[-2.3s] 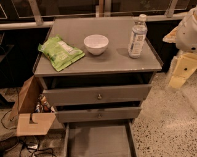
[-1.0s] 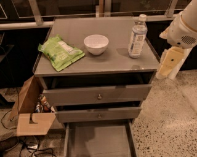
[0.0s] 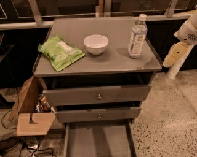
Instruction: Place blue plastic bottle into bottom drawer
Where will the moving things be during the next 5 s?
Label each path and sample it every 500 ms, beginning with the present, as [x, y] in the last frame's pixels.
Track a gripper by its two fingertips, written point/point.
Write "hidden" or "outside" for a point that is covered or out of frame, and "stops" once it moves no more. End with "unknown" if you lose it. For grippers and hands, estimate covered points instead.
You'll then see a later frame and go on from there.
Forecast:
robot gripper with yellow fingers: [166, 66]/[165, 59] [165, 65]/[166, 59] [161, 63]/[163, 57] [150, 58]/[152, 52] [145, 57]/[148, 50] [140, 56]/[143, 49] [132, 53]/[135, 45] [131, 52]/[134, 45] [130, 51]/[134, 44] stops

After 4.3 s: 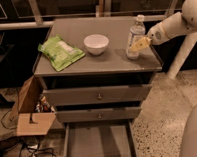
clear plastic water bottle: [136, 39] [136, 39] [139, 38] [144, 37] [150, 39] [152, 39] [157, 43] [164, 50] [169, 58] [173, 66] [171, 82]
robot gripper with yellow fingers: [130, 50]/[133, 44] [130, 50]/[133, 44] [133, 50]/[135, 44] [137, 51]/[140, 44] [142, 54]/[144, 47] [144, 54]/[146, 47] [148, 58]/[151, 51] [155, 65]/[157, 57] [159, 73]/[161, 65] [163, 80]/[164, 72] [161, 94]/[162, 85]

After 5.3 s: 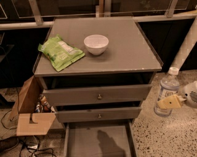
clear plastic water bottle: [167, 94] [166, 96] [163, 99] [159, 102] [156, 105] [150, 113] [148, 115] [142, 125] [138, 130] [132, 134] [129, 137]
robot gripper with yellow fingers: [157, 104]/[158, 96] [156, 105]/[157, 98] [153, 107]/[154, 101] [149, 110]/[150, 104] [145, 113]/[146, 108] [140, 120]/[142, 116] [139, 123]/[140, 118] [133, 131]/[134, 129] [130, 136]/[131, 134] [125, 138]/[126, 138] [121, 140]/[123, 141]

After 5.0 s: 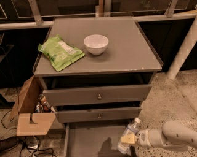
clear plastic water bottle: [129, 137] [127, 138] [122, 140] [119, 142] [116, 142] [114, 141] [114, 141] [113, 141] [114, 141] [113, 142] [112, 143]
robot gripper with yellow fingers: [121, 140]/[123, 141] [120, 140]/[121, 142] [115, 142]/[117, 146] [112, 144]/[114, 149] [110, 143]/[112, 149] [108, 142]/[111, 149] [107, 141]/[110, 148] [106, 141]/[110, 148] [107, 140]/[111, 147] [106, 141]/[110, 148] [106, 142]/[110, 149]

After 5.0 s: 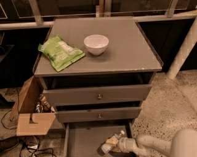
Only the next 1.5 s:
clear plastic water bottle: [112, 143] [110, 146] [109, 147] [108, 147]
robot gripper with yellow fingers: [106, 142]/[110, 149] [104, 146]/[108, 153] [103, 147]/[108, 155] [102, 146]/[108, 155]

